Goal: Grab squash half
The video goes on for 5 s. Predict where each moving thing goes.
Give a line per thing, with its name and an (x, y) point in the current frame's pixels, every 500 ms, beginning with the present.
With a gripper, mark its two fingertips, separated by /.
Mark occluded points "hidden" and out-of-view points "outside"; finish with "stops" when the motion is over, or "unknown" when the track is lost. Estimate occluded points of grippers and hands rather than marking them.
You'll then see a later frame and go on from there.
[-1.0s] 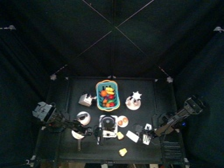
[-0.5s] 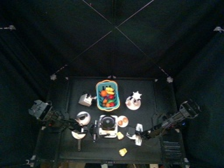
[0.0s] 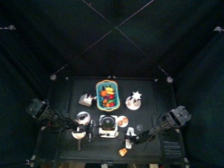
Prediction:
robot's left gripper: (105, 128)/(104, 137) (102, 128)/(101, 136) (102, 128)/(101, 136) (102, 128)/(101, 137) (102, 129)/(101, 137) (100, 131)/(99, 139) (100, 132)/(99, 140) (100, 132)/(99, 140) (100, 132)/(99, 141) (98, 135)/(97, 143) (92, 139)/(92, 145)
robot's right gripper: (122, 141)/(123, 133) (119, 140)/(122, 132) (118, 138)/(121, 130) (117, 138)/(120, 130) (118, 136)/(120, 131) (118, 136)/(120, 131) (116, 138)/(119, 130) (114, 136)/(117, 129) (114, 136)/(117, 128) (115, 135)/(118, 128) (118, 136)/(120, 129)

